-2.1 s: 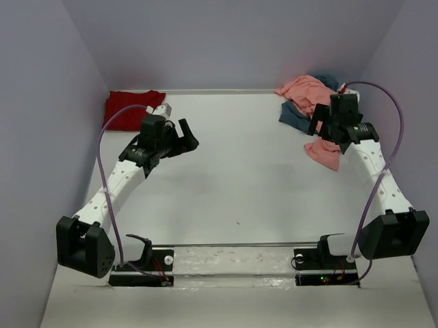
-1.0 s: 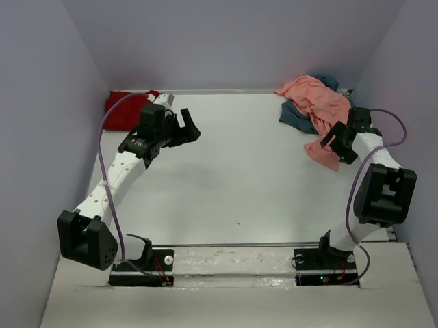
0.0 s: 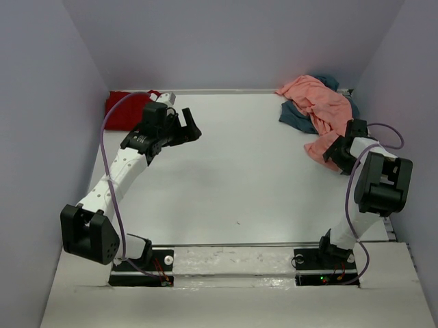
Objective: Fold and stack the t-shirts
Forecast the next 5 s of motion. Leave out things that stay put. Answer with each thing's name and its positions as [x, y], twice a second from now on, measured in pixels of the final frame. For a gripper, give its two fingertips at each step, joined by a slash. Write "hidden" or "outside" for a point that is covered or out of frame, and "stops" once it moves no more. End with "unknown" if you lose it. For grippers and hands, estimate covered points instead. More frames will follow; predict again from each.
pink t-shirt: [320, 116] [321, 115] [316, 114] [270, 125] [270, 126] [284, 126] stops
dark teal t-shirt: [319, 107] [319, 107] [318, 107] [311, 112] [293, 120] [284, 123] stops
robot's left gripper: [180, 137]/[200, 133] [180, 138]/[200, 133] [180, 138]/[200, 134] [160, 136]/[181, 130] [152, 140]/[173, 132] [168, 139]/[187, 133] [209, 149]/[223, 145] [241, 142]/[251, 137] [242, 138]/[254, 132] [241, 145]/[253, 138] [251, 135]/[251, 135]
robot's right gripper: [329, 162]/[344, 173] [334, 164]/[339, 167] [316, 145]/[316, 145] [220, 117]/[220, 117] [275, 70]/[275, 70] [284, 86]/[284, 86] [285, 85]/[285, 85] [288, 83]/[288, 83] [292, 82]/[292, 82] [295, 81]/[295, 81] [295, 81]/[295, 81]

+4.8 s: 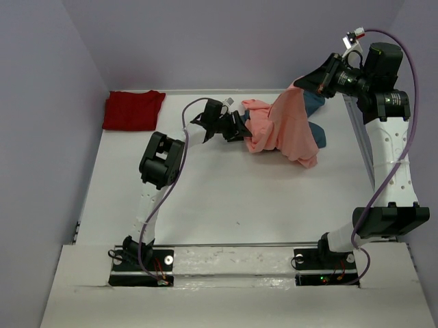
pink t-shirt: [283, 128] [281, 128] [248, 113] [217, 120] [212, 163] [220, 197] [216, 203] [215, 204] [214, 201] stops
robot's left gripper: [246, 139]/[252, 135] [250, 133]/[250, 133] [196, 73]/[196, 73] [153, 63]/[153, 63] [115, 116]/[115, 116] [121, 130]/[121, 130] [149, 140]/[149, 140] [160, 147]/[160, 147] [159, 138]/[159, 138] stops
robot's right gripper: [295, 81]/[295, 81] [297, 81]/[297, 81] [301, 84]/[301, 84] [301, 99]/[301, 99] [322, 126]/[322, 126] [313, 126]/[313, 126] [285, 140]/[285, 140] [269, 142]/[269, 142] [265, 115]/[276, 120] [242, 131]/[251, 136] [235, 127]/[244, 131]

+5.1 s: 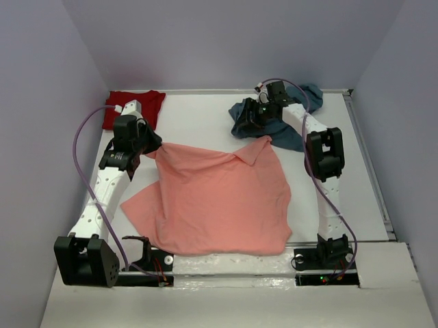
dark teal t-shirt: [280, 118] [289, 117] [302, 115] [329, 113] [339, 113] stops
robot's left gripper: [160, 138]/[160, 138] [160, 140]/[160, 140] [160, 143]/[160, 143] [160, 146]/[160, 146] stops
robot's right gripper: [235, 126]/[244, 129] [249, 122]/[260, 124] [286, 120]/[299, 122] [322, 118]/[336, 121] [339, 115]/[354, 120] [339, 73]/[357, 83] [289, 107]/[299, 115] [272, 130]/[281, 137] [262, 141]/[271, 147] [261, 137]/[270, 142] [264, 138]/[269, 141]

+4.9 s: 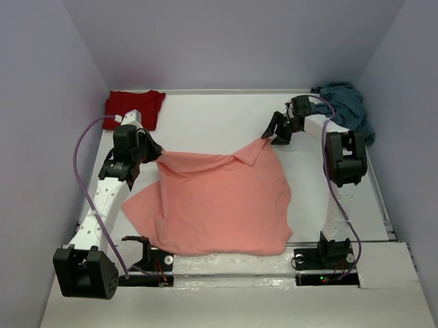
pink t-shirt: [214, 202] [214, 201] [218, 195] [224, 193] [228, 189] [228, 189] [228, 189] [228, 189] [228, 189] [228, 189] [228, 180]
robot's left gripper: [160, 147]/[160, 147] [160, 147]/[160, 147] [159, 148]/[161, 147] [159, 149]/[162, 148] [157, 165]/[168, 157] [147, 160]/[155, 150] [150, 149]/[156, 139] [157, 152]/[163, 142] [161, 154]/[166, 146] [164, 157]/[166, 153] [165, 154]/[165, 154]
robot's right gripper: [262, 137]/[271, 143] [265, 138]/[265, 138] [269, 129]/[269, 129] [280, 129]/[280, 129] [286, 126]/[286, 126] stops

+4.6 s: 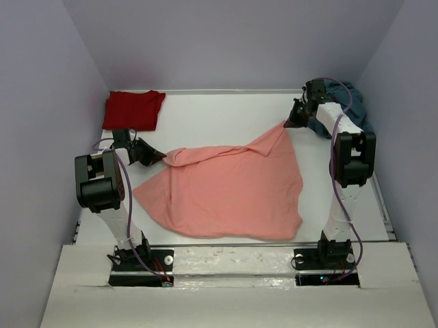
pink t-shirt: [228, 189] [228, 177] [228, 166] [227, 163] [225, 160] [220, 153] [250, 158] [255, 160] [231, 150] [239, 140] [227, 122]
robot's left gripper: [165, 156]/[165, 156] [163, 147]/[163, 147] [152, 116]/[152, 116] [151, 118]/[151, 118] [144, 115]/[144, 115] [138, 103]/[138, 103] [139, 137]/[139, 137] [120, 121]/[120, 121] [87, 82]/[87, 82] [90, 74]/[90, 74] [106, 76]/[106, 76]
robot's right gripper: [285, 126]/[285, 126] [286, 123]/[286, 123] [288, 97]/[288, 97] [287, 106]/[287, 106] [290, 99]/[290, 99] [290, 94]/[290, 94] [309, 100]/[309, 100] [338, 92]/[338, 92] [356, 56]/[356, 56] [338, 44]/[338, 44] [316, 52]/[316, 52]

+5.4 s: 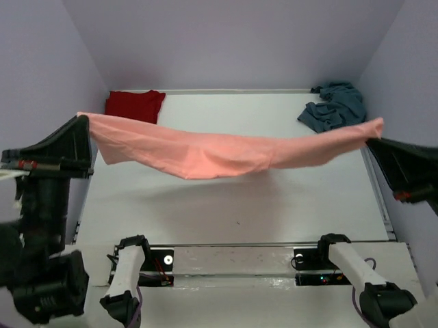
pink t-shirt: [222, 149] [245, 243] [231, 234] [236, 231] [235, 218] [234, 206] [232, 185] [232, 180] [231, 178] [231, 174] [233, 172]
robot's left gripper: [85, 107]/[85, 107] [70, 147]/[70, 147] [129, 168]/[129, 168] [141, 172]/[141, 172] [140, 152]/[140, 152] [151, 128]/[151, 128] [155, 112]/[155, 112] [157, 110]/[157, 110] [154, 112]/[154, 112] [153, 108]/[153, 108] [153, 108]/[153, 108]
robot's right gripper: [375, 124]/[375, 124] [432, 149]/[432, 149] [319, 150]/[319, 150] [301, 141]/[301, 141] [293, 124]/[293, 124] [287, 120]/[287, 120] [286, 103]/[286, 103] [285, 107]/[285, 107] [288, 108]/[288, 108] [292, 105]/[292, 105] [295, 100]/[295, 100]

